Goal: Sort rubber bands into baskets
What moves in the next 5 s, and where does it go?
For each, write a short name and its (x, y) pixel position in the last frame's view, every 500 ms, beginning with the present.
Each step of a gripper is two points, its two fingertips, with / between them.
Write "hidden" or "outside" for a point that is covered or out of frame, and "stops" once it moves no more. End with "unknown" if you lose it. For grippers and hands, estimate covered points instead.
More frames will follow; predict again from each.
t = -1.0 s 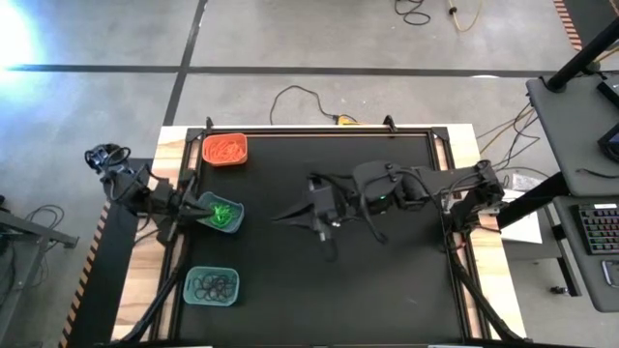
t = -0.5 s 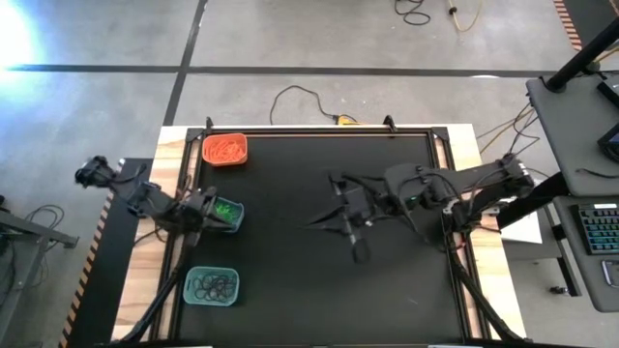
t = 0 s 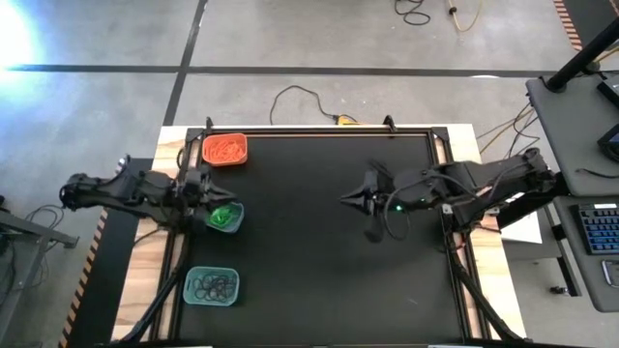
left gripper: (236, 197)/(236, 195) (235, 191)/(235, 189) (241, 199)/(241, 197) (241, 204)/(241, 202) (242, 210)/(242, 208) (243, 218)/(243, 216) stops
right gripper: (339, 199)/(339, 201) (335, 207)/(335, 209) (355, 217)/(355, 219) (381, 211)/(381, 213) (404, 206)/(404, 208) (403, 204)/(403, 206) (399, 206)/(399, 208) (397, 208)/(397, 210) (396, 208)/(396, 210) (395, 207)/(395, 209) (395, 202)/(395, 204)

